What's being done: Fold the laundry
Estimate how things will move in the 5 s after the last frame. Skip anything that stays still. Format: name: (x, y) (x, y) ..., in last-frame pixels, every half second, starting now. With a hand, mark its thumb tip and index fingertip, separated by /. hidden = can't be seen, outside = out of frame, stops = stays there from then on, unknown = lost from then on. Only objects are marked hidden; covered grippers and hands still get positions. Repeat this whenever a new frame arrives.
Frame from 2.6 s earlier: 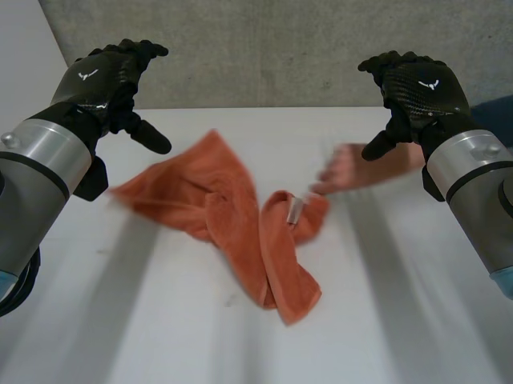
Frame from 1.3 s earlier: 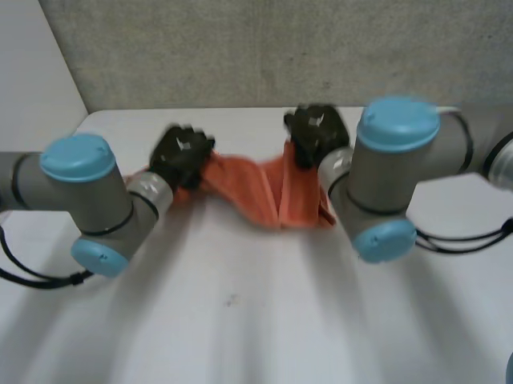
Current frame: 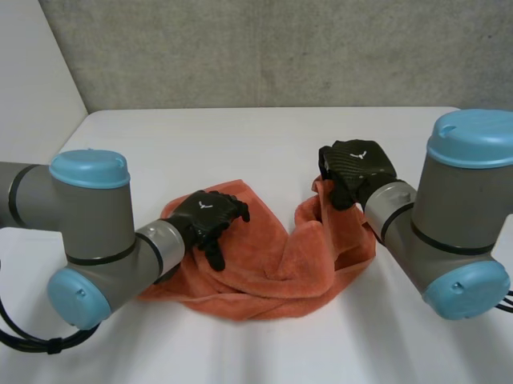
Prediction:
orange towel: (261, 256) (268, 247) (275, 238) (254, 248) (200, 79) (252, 186) (271, 224) (278, 216) (286, 203) (291, 199) (287, 226)
left robot hand: (220, 267)/(246, 218) (236, 248)/(258, 207) (253, 228)/(271, 197) (201, 213)/(215, 183) outside (203, 266)/(218, 236) (171, 250)/(186, 209) (149, 226)/(161, 188) (138, 199)/(143, 176) (133, 181)/(134, 169) (148, 197)/(151, 185)
right robot hand: (335, 202)/(325, 176) (352, 160)/(343, 132) (369, 119)/(362, 87) (375, 191)/(364, 168) outside (382, 211)/(374, 190) (399, 206)/(392, 186) (418, 197)/(413, 177) (437, 187)/(432, 166) (447, 187)/(441, 160) (424, 228)/(404, 182)

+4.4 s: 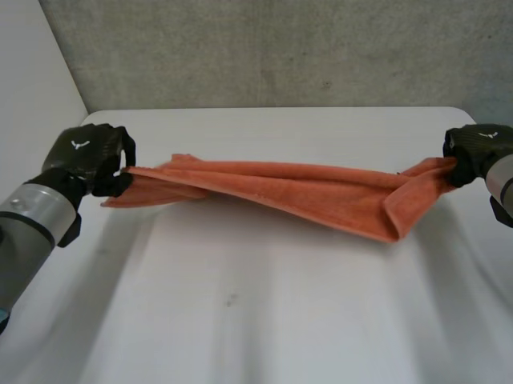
orange towel: (293, 192) (287, 226) (287, 226) (287, 226) (283, 217) (279, 203) (270, 167) (261, 132) (270, 205) stops
left robot hand: (129, 178)/(130, 166) (147, 196)/(150, 184) (152, 201)/(155, 189) (153, 204)/(157, 192) (149, 210)/(153, 198) (144, 212)/(149, 199) (136, 203)/(144, 181) (128, 194)/(139, 164) (142, 244)/(151, 210) (145, 254)/(153, 206) (155, 254)/(159, 220)
right robot hand: (451, 179)/(447, 158) (430, 216)/(417, 171) (403, 278)/(355, 224) (383, 280)/(353, 253) (429, 234)/(405, 205) (462, 196)/(445, 166) (445, 192)/(432, 165) (429, 188)/(420, 164) (433, 230)/(424, 207) (449, 232)/(442, 210) (456, 232)/(449, 210)

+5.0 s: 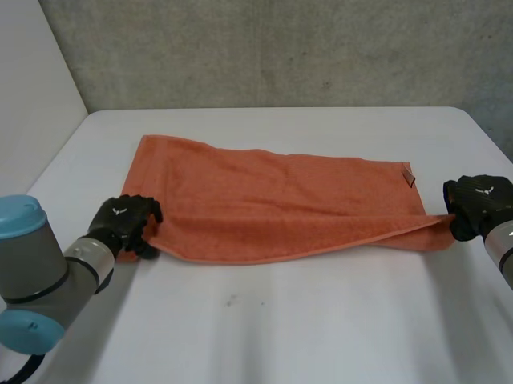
orange towel: (273, 203) (277, 176) (275, 119) (273, 61) (277, 174) (285, 231) (281, 211) (282, 210) (282, 210) (282, 210) (312, 215)
left robot hand: (155, 254)/(159, 220) (98, 196)/(100, 178) (83, 136)/(85, 114) (68, 76)/(70, 50) (132, 193)/(141, 166) (102, 288)/(119, 262) (154, 186)/(168, 164) (151, 181)/(175, 127) (152, 197)/(169, 122) (152, 209)/(163, 132) (154, 214)/(166, 137)
right robot hand: (456, 232)/(449, 210) (501, 166)/(495, 142) (495, 121)/(491, 95) (489, 76)/(487, 48) (427, 200)/(422, 179) (499, 276)/(467, 243) (436, 192)/(429, 170) (437, 179)/(432, 124) (447, 222)/(437, 169) (446, 244)/(438, 215) (448, 236)/(442, 218)

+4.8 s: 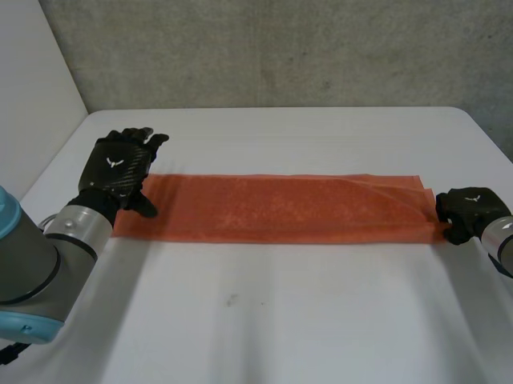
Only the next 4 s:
orange towel: (282, 210) (357, 224) (297, 224) (285, 224) (274, 221) (261, 224) (258, 228) stops
left robot hand: (155, 214)/(167, 137) (153, 215)/(165, 138) (153, 218)/(166, 141) (158, 223)/(172, 146) (161, 224)/(175, 147) (184, 210)/(198, 130) (185, 185)/(198, 98) (162, 158)/(171, 63) (139, 130)/(144, 28)
right robot hand: (448, 236)/(442, 218) outside (234, 258)/(205, 222) (331, 258)/(314, 227) (321, 229)/(301, 195) (275, 213)/(251, 155) (303, 191)/(287, 114) (359, 152)/(354, 63) (414, 112)/(422, 12)

